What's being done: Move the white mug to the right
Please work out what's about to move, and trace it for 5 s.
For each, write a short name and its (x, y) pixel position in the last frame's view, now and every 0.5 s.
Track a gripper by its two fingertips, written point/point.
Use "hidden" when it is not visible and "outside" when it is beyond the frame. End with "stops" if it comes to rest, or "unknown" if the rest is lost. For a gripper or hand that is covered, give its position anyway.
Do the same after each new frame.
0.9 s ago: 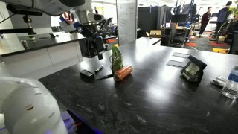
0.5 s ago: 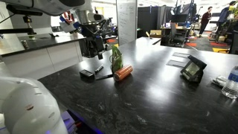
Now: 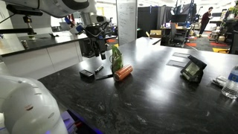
white mug: (117, 60) (117, 60) (117, 60) (117, 60) (117, 60) (117, 60) (117, 60) (117, 60) (118, 59) (118, 58) (120, 53)
gripper: (104, 59)/(98, 56) (105, 57)/(102, 52) (107, 54)/(106, 50) (109, 54)/(108, 50) (109, 55)/(109, 51) (110, 56)/(110, 52) (111, 57)/(111, 54) (111, 58)/(110, 55) (113, 60)/(113, 59) (113, 59)/(113, 59) (116, 55)/(115, 55)

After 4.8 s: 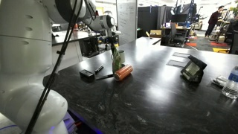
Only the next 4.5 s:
white mug: (119, 57) (122, 46) (125, 36) (129, 31) (130, 41) (133, 54) (135, 69) (133, 83) (133, 85) (132, 87)
gripper: (114, 57)/(114, 57) (117, 48)/(117, 48) (120, 38)/(120, 38) (123, 33)/(123, 33) (123, 42)/(124, 42) (126, 55)/(126, 55) (127, 69)/(128, 68) (125, 82)/(126, 80) (124, 85)/(125, 83) (121, 76)/(126, 70)

